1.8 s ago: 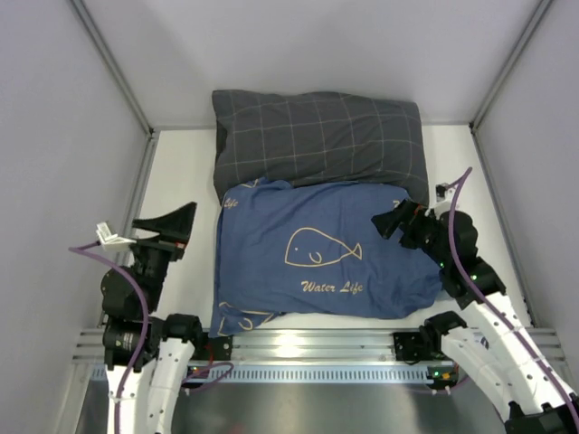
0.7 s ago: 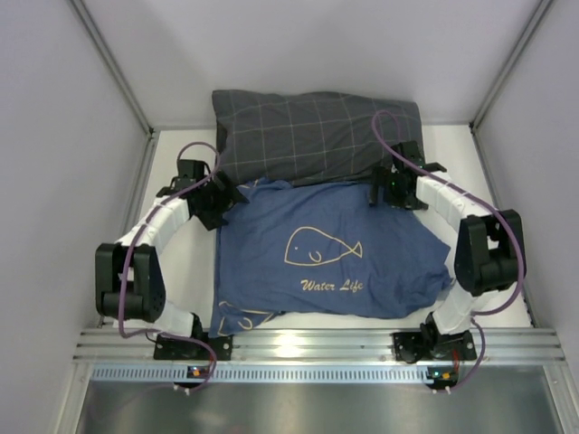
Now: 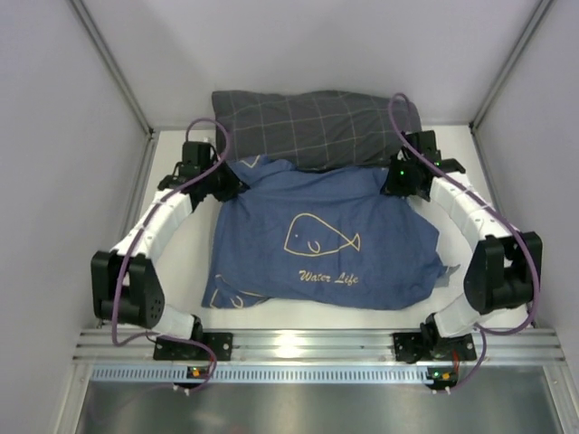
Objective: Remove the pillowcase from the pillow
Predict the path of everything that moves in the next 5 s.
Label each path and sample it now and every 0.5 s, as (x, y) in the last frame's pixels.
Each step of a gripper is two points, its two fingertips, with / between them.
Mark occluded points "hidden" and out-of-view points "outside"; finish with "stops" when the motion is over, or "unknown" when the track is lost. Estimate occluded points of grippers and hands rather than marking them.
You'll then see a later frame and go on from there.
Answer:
blue fish-print pillowcase: (322, 235) (318, 117) (326, 276) (327, 254) (316, 259) (300, 257) (281, 244) (264, 228) (201, 193) (240, 198) (277, 225)
robot's left gripper: (248, 189)/(248, 189) (232, 101)/(232, 100) (247, 236)/(247, 236) (241, 225)/(241, 225) (234, 230)/(234, 230) (232, 235)/(232, 235) (214, 199)/(215, 199) (216, 179)/(216, 179) (216, 165)/(216, 165) (294, 186)/(295, 186) (344, 253)/(345, 253)
robot's right gripper: (382, 191)/(383, 191) (402, 78)/(403, 78) (389, 238)/(390, 238) (388, 196)/(418, 200) (397, 203)/(430, 212) (380, 212)/(409, 219) (407, 208)/(417, 209) (364, 267)/(365, 267) (252, 211)/(252, 211) (246, 189)/(246, 189) (382, 170)/(389, 179)

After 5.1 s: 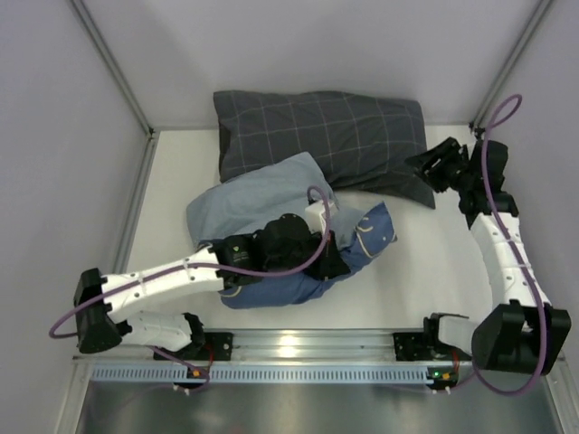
blue fish-print pillowcase: (282, 233) (293, 281) (295, 291) (296, 291) (321, 280) (358, 266) (360, 266) (360, 266) (363, 255) (375, 257) (375, 257)
white pillow with yellow trim: hidden hidden hidden hidden (322, 268) (351, 261) (353, 260) (351, 259) (359, 253) (367, 255) (367, 255)
robot's left gripper: (347, 269)/(350, 270) (338, 276)/(364, 304) (242, 203)/(275, 199) (272, 247)/(272, 247) (297, 276)/(297, 276) (381, 278)/(381, 278) (325, 268)/(349, 270) (260, 254)/(284, 247) (307, 282)/(313, 281) (306, 287)/(328, 289) (257, 247)/(280, 242)
robot's right gripper: (405, 161)/(413, 170) (399, 177)/(409, 183) (340, 275)/(345, 274) (319, 319)/(320, 319) (319, 254)/(319, 254) (375, 187)/(389, 196) (378, 215)/(404, 224) (345, 264)/(371, 272) (348, 227)/(373, 240) (338, 218)/(368, 221) (313, 235)/(340, 229)

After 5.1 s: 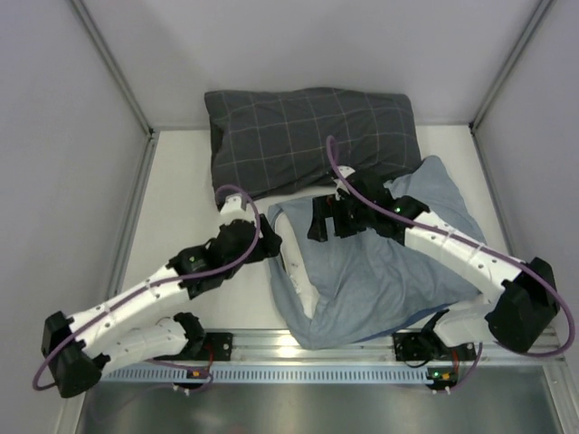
robot's left gripper: (256, 244)/(279, 239) (263, 237)/(278, 232) (258, 241)/(274, 236) (272, 246)/(289, 239) (283, 230)/(294, 226) (275, 232)/(288, 229) (273, 243)/(290, 238) (282, 240)/(294, 237) (282, 238)/(299, 232) (289, 233)/(293, 231) (289, 233)/(296, 231)
robot's right gripper: (310, 235)/(336, 228) (293, 216)/(316, 208) (297, 219)/(314, 212) (313, 216)/(313, 215) (317, 219)/(317, 219) stops

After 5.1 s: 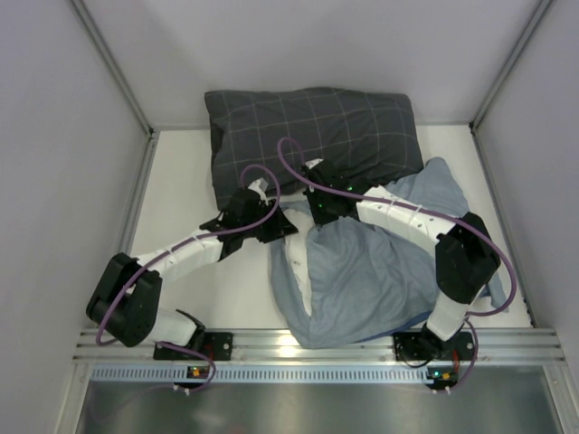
blue fish-print pillowcase: (376, 259) (376, 259) (376, 259) (375, 259) (374, 261) (379, 268) (368, 273) (366, 267) (357, 266) (337, 245) (341, 251)
white pillow with yellow trim: (367, 255) (367, 255) (367, 255) (367, 256) (368, 259) (369, 263) (357, 264) (351, 258) (345, 257) (322, 238) (331, 244)
robot's left gripper: (288, 234)/(297, 230) (282, 234)/(299, 227) (283, 234)/(301, 226) (293, 231)/(293, 231) (297, 232)/(297, 232) (301, 235)/(301, 235) (291, 214)/(291, 214) (287, 212)/(287, 212) (280, 211)/(280, 211) (264, 211)/(264, 211) (278, 216)/(278, 216)
robot's right gripper: (316, 220)/(317, 220) (316, 220)/(316, 220) (316, 221)/(316, 220) (315, 221)/(315, 221) (308, 210)/(308, 210) (344, 192)/(344, 192) (338, 202)/(370, 196) (357, 228)/(386, 222) (338, 277)/(365, 274) (295, 224)/(322, 221) (315, 257)/(339, 251)

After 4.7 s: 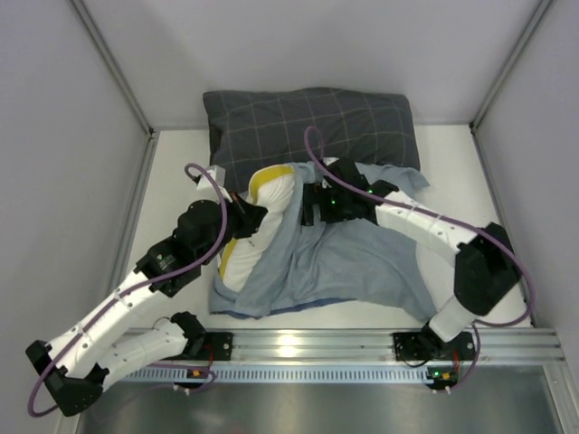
blue fish-print pillowcase: (331, 242) (347, 255) (353, 260) (354, 260) (357, 260) (367, 259) (380, 260) (382, 260) (384, 260) (385, 260) (388, 257)
white pillow with yellow trim: (317, 235) (338, 248) (347, 253) (347, 253) (348, 251) (355, 248) (365, 250) (368, 251) (369, 251) (370, 250) (375, 245)
robot's left gripper: (264, 210)/(264, 210) (281, 217)/(281, 217) (284, 216)/(284, 216) (283, 216)/(283, 216) (277, 208)/(277, 208) (288, 203)/(288, 203) (294, 219)/(319, 217) (285, 258)/(306, 258) (277, 266)/(299, 266) (296, 268)/(299, 268) (299, 252)/(300, 252)
robot's right gripper: (301, 222)/(329, 218) (304, 281)/(325, 271) (291, 290)/(317, 282) (290, 290)/(305, 286) (315, 317)/(315, 317) (320, 318)/(320, 318) (332, 298)/(332, 298) (333, 295)/(333, 295) (333, 295)/(333, 295) (335, 295)/(335, 295) (324, 296)/(325, 296)

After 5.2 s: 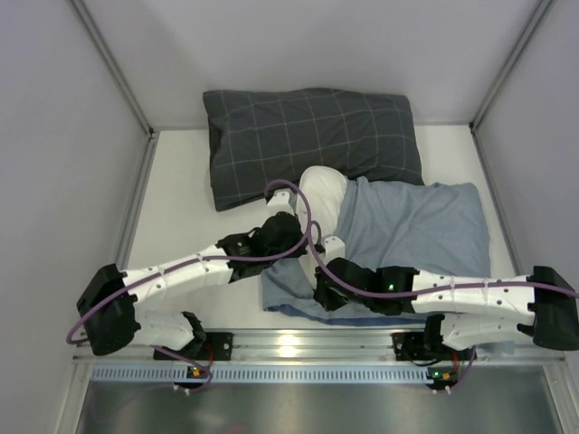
blue fish-print pillowcase: (391, 253) (391, 248) (383, 235) (385, 239) (385, 241) (388, 242) (390, 241) (381, 242) (368, 249) (358, 257) (344, 260)
white pillow with yellow trim: (378, 241) (378, 235) (365, 222) (368, 227) (369, 228) (370, 228) (368, 226) (357, 227) (338, 233) (320, 241) (279, 242)
robot's left gripper: (305, 240)/(305, 240) (303, 229)/(303, 229) (293, 217)/(293, 217) (299, 223)/(299, 223) (301, 226)/(302, 226) (305, 227)/(305, 227) (297, 223)/(297, 223) (288, 227)/(288, 227) (260, 235)/(260, 235) (245, 246)/(245, 246) (195, 258)/(195, 258)
robot's right gripper: (314, 297)/(314, 297) (320, 319)/(320, 318) (309, 322)/(333, 306) (303, 279)/(327, 260) (293, 263)/(305, 252) (288, 280)/(289, 279) (315, 303)/(315, 302) (308, 274)/(326, 260) (326, 250)/(347, 243) (334, 261)/(334, 261) (347, 253)/(347, 253)

